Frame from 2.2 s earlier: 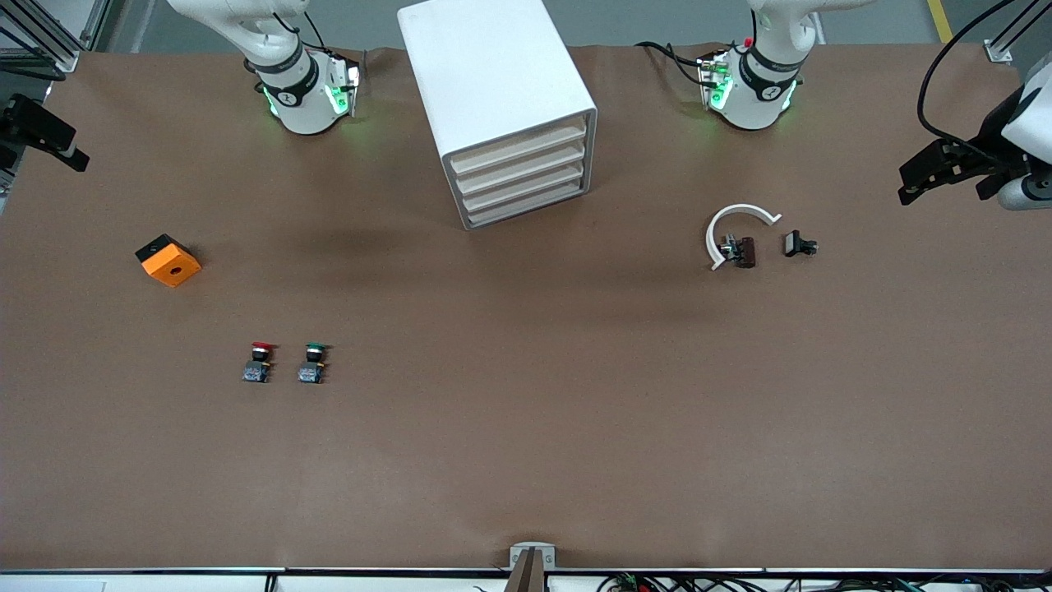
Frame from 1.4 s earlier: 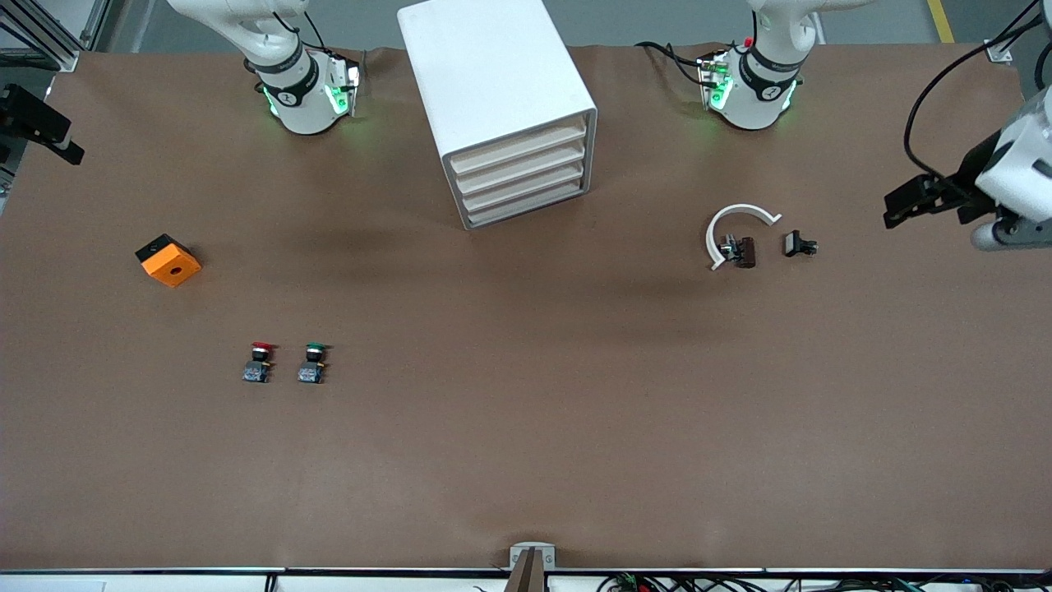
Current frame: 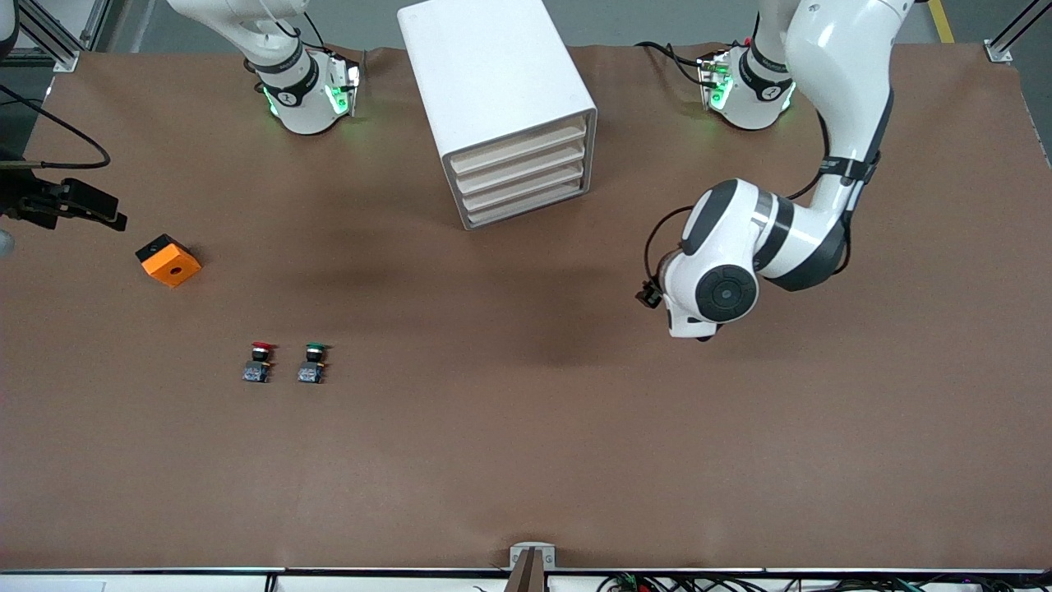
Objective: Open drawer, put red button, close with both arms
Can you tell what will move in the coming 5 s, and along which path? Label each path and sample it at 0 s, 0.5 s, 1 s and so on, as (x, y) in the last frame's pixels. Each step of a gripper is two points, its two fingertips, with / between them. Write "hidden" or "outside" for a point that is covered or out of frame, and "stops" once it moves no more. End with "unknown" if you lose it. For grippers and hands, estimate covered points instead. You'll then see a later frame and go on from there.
white drawer: (506, 133) (506, 133) (506, 133) (506, 133) (506, 133) (506, 133) (506, 133) (506, 133) (506, 133) (512, 148) (524, 182)
robot's left gripper: (650, 285)/(683, 249) (627, 259)/(646, 217) (614, 244)/(632, 202) (573, 230)/(586, 193) (547, 226)/(550, 195) (534, 209)/(532, 186) (531, 192)/(528, 173) (525, 176)/(522, 162) (520, 163)/(520, 160) (528, 178)/(527, 175) (538, 216)/(538, 213)
robot's right gripper: (58, 220)/(122, 222) (75, 248)/(136, 250) (99, 290)/(157, 293) (148, 313)/(196, 322) (190, 347)/(234, 354) (219, 363)/(261, 369) (230, 367)/(271, 373) (233, 366)/(274, 372) (246, 368)/(270, 372) (247, 371)/(265, 373) (219, 367)/(239, 372)

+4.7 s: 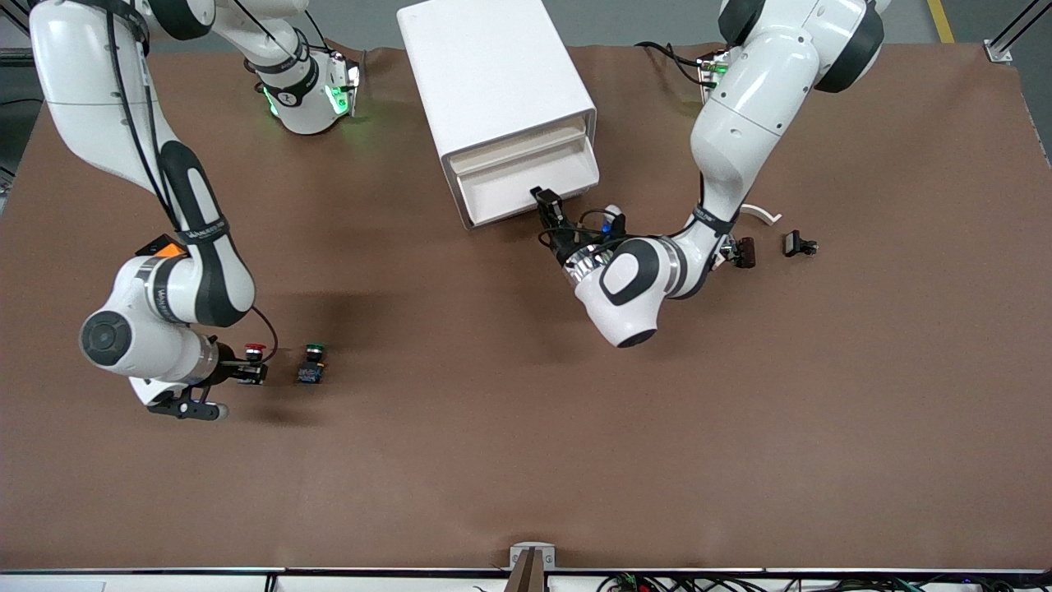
red push button: (252, 363) (232, 351) (323, 298) (413, 244) (488, 209) (545, 188) (561, 195) (566, 198) stops
white drawer: (516, 159) (528, 194) stops
robot's left gripper: (533, 191)/(532, 188) (540, 230)/(540, 225) (544, 266)/(542, 239) (598, 308)/(601, 261) (682, 323)/(700, 271) (753, 318)/(800, 280) (795, 306)/(856, 285) (787, 307)/(849, 295) (725, 319)/(782, 313) (689, 311)/(742, 310) (653, 305)/(703, 308)
robot's right gripper: (239, 370)/(258, 373) (220, 355)/(239, 362) (281, 301)/(299, 315) (395, 242)/(410, 260) (471, 207)/(481, 227) (530, 183)/(537, 202) (545, 192)/(550, 210) (554, 198)/(558, 216) (558, 197)/(561, 215) (558, 189)/(565, 222) (514, 188)/(535, 233)

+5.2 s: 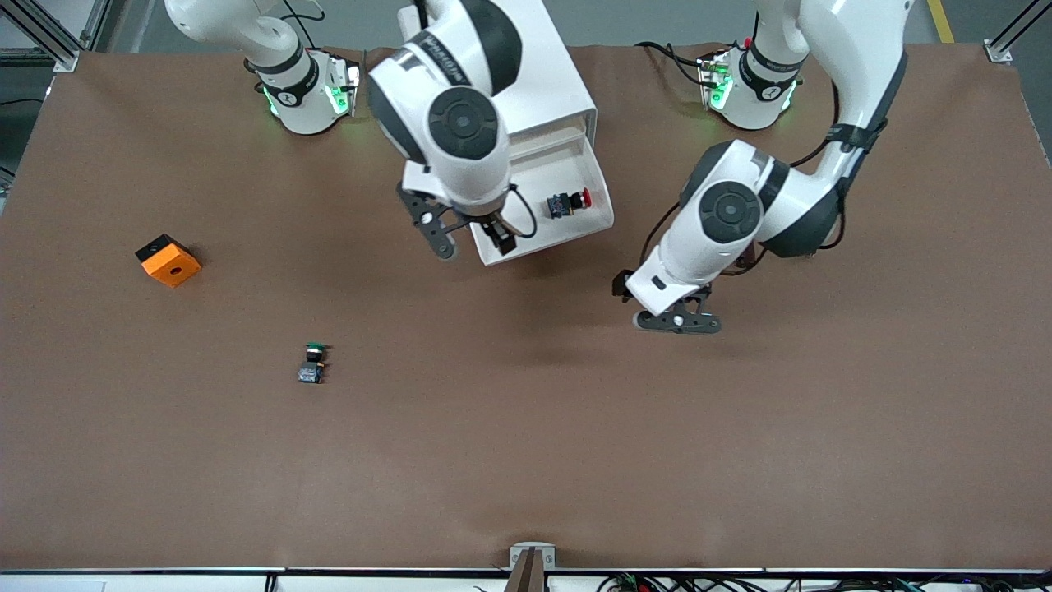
white drawer: (529, 197) (529, 197) (526, 189) (514, 155) (507, 135) stops
robot's left gripper: (625, 298)/(673, 302) (570, 277)/(616, 274) (549, 244)/(593, 238) (531, 210)/(575, 205) (526, 181)/(569, 174) (525, 197)/(569, 184) (636, 285)/(683, 264) (771, 316)/(825, 302) (850, 297)/(914, 283) (896, 245)/(972, 237) (906, 194)/(978, 186)
robot's right gripper: (465, 197)/(494, 241) (347, 232)/(391, 268) (205, 262)/(265, 276) (120, 260)/(183, 265) (86, 257)/(150, 258) (68, 250)/(132, 251) (27, 217)/(96, 221) (24, 207)/(94, 210) (9, 190)/(77, 195) (16, 178)/(85, 181) (10, 178)/(81, 178)

